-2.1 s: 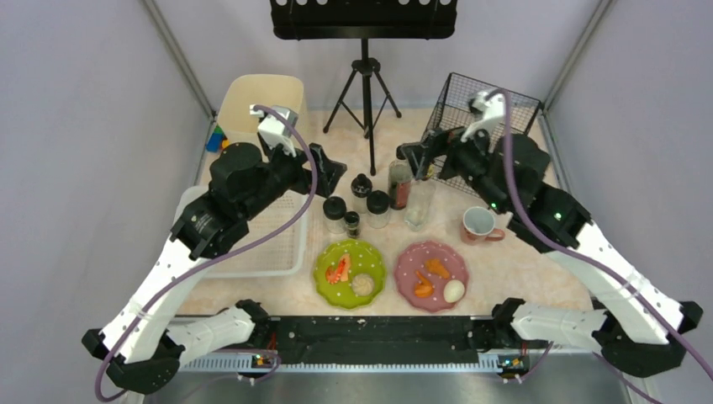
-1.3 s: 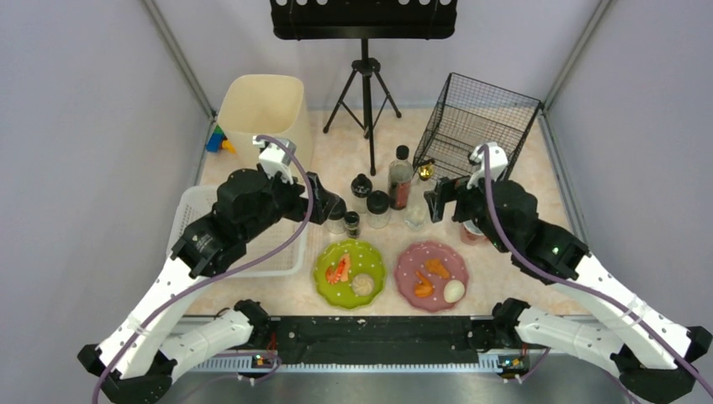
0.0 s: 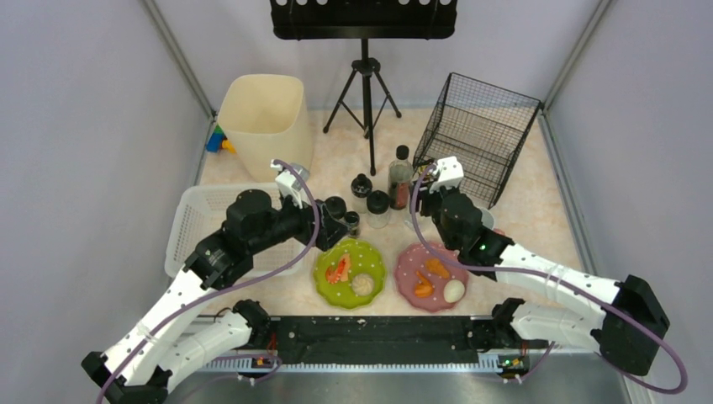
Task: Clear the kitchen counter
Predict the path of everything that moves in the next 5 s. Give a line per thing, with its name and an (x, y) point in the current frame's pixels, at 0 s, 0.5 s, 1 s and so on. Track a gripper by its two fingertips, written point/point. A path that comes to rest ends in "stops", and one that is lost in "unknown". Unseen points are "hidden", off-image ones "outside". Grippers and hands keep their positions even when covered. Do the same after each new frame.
clear glass bottle with gold spout: (420, 201) (420, 201) (421, 200) (431, 187) (443, 158) (474, 101) (484, 73) (476, 63) (481, 65) (470, 77) (462, 91)
robot's left gripper: (325, 214)/(350, 227) (319, 214)/(345, 227) (290, 212)/(320, 224) (278, 218)/(308, 230) stops
robot's right gripper: (411, 184)/(433, 179) (416, 178)/(427, 176) (420, 179)/(431, 176) (429, 163)/(440, 160) (446, 123)/(459, 120) (475, 63)/(488, 61) (490, 33)/(502, 31) (477, 34)/(487, 31) (486, 31)/(495, 28) (475, 47)/(482, 44) (467, 63)/(473, 61)

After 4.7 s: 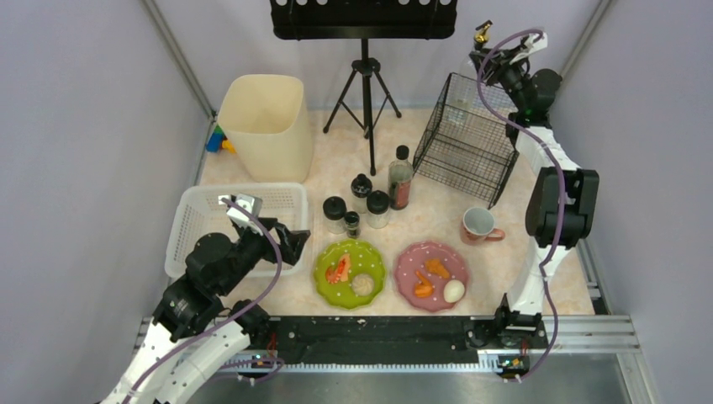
clear glass bottle with gold spout: (467, 81) (459, 98) (455, 104) stops
robot's right gripper: (472, 52)/(479, 49) (464, 71)/(470, 69) (457, 78)/(463, 75) (454, 80)/(468, 75) (464, 71)/(483, 66) (464, 112)/(486, 107) (421, 171)/(445, 157) (395, 181)/(419, 168) (389, 158)/(413, 147) (389, 157)/(400, 152) (391, 158)/(400, 154)

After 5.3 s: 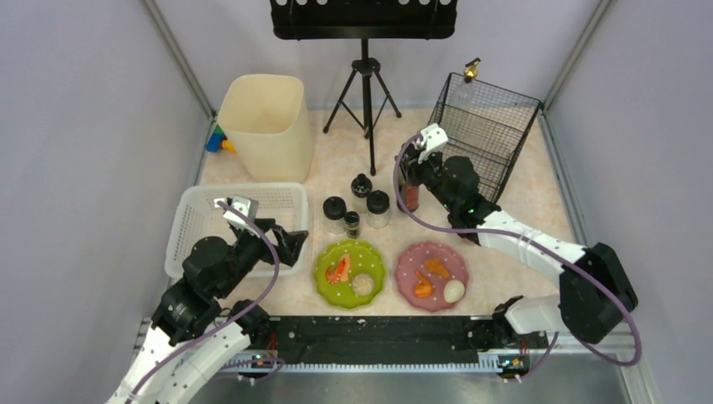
red-label sauce bottle with black cap: (409, 181) (449, 123) (497, 95) (513, 80) (505, 97) (497, 113) (494, 120) stops
robot's right gripper: (397, 155)/(406, 150) (441, 90)/(453, 87) (508, 48)/(521, 48) (529, 36)/(540, 38) (514, 57)/(524, 59) (504, 83)/(514, 85) (501, 94)/(511, 96) (494, 89)/(522, 94) (522, 70)/(557, 79) (465, 98)/(498, 94) (391, 165)/(414, 149)

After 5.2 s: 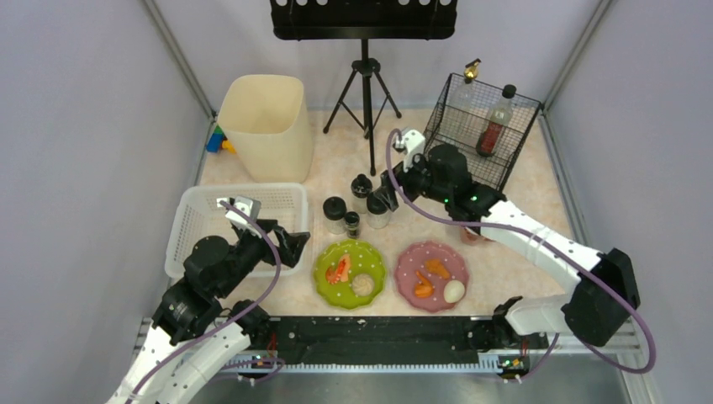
glass jar with black lid: (378, 209) (378, 209) (378, 209) (378, 209) (381, 205) (398, 184) (433, 137) (444, 122) (446, 125) (447, 129) (447, 134)
robot's right gripper: (375, 191)/(397, 172) (367, 207)/(389, 189) (366, 215)/(388, 198) (365, 212)/(381, 199) (366, 211)/(382, 199) (383, 183)/(402, 172) (430, 125)/(453, 122) (437, 113)/(459, 113) (444, 102)/(466, 105) (445, 116)/(466, 121) (443, 125)/(462, 131)

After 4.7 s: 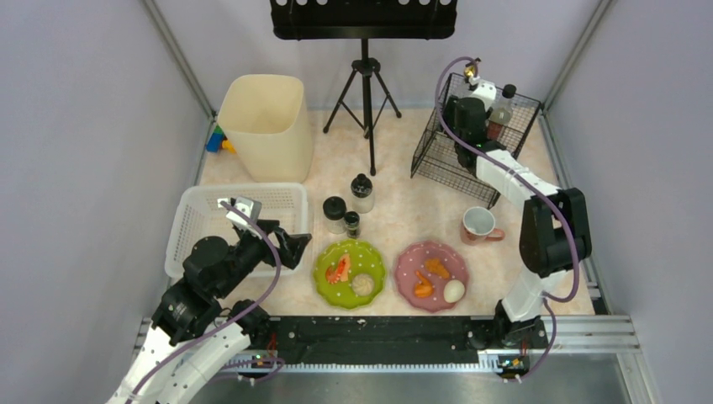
robot's right gripper: (445, 118)/(465, 124) (442, 124)/(461, 130) (438, 124)/(458, 130) (433, 123)/(458, 129) (432, 96)/(461, 100) (380, 150)/(408, 142) (354, 183)/(381, 173) (346, 189)/(373, 179) (347, 198)/(373, 185) (351, 197)/(369, 188) (353, 192)/(371, 184)

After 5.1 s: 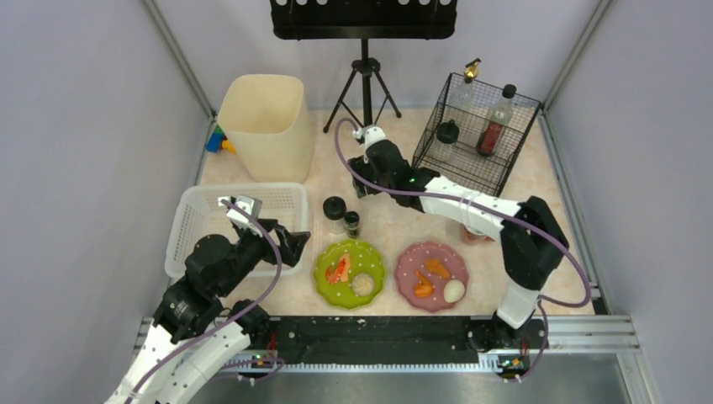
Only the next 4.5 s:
shaker jar with black knobbed lid: (365, 184) (411, 146) (465, 126) (474, 130) (473, 139) (471, 146) (470, 150) stops
robot's right gripper: (355, 183)/(374, 175) (394, 140)/(416, 135) (466, 117)/(490, 120) (471, 122)/(493, 126) (470, 127)/(491, 132) (467, 136)/(487, 142) (466, 135)/(487, 141) (466, 133)/(490, 142) (464, 116)/(492, 124) (394, 148)/(421, 141)

